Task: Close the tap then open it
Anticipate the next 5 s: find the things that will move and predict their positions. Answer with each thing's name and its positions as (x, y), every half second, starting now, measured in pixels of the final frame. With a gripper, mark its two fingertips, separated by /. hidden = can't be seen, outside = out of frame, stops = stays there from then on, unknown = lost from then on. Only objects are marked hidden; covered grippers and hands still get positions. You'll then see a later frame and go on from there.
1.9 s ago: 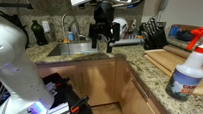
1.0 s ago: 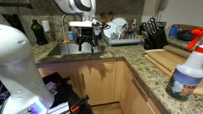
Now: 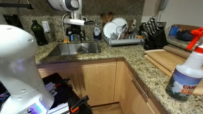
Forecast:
gripper: (81, 42)/(71, 41) (73, 41)/(63, 39) (76, 35)/(68, 36) (80, 37)/(72, 38) (83, 34)/(76, 33) (88, 36)/(81, 36) (92, 38)/(85, 36) (92, 38)/(86, 36) (90, 32)/(83, 31) (91, 35)/(85, 33) (96, 33)/(90, 32)

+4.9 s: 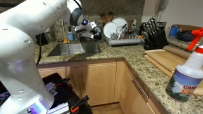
gripper: (95, 33)/(89, 32) (98, 35)/(92, 33) (92, 36)/(87, 33) (90, 36)/(85, 33) (84, 34)/(79, 31) (86, 32)/(80, 29) (88, 29)/(82, 27) (89, 29)/(82, 27) (89, 30)/(82, 28) (88, 37)/(82, 34) (88, 33)/(82, 30)

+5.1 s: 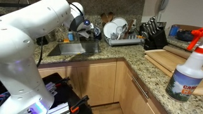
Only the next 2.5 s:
gripper: (88, 33)/(83, 30) (89, 33)/(83, 30) (91, 33)/(85, 31) (92, 33)/(86, 32) (94, 29)/(88, 28) (99, 27)/(93, 26)

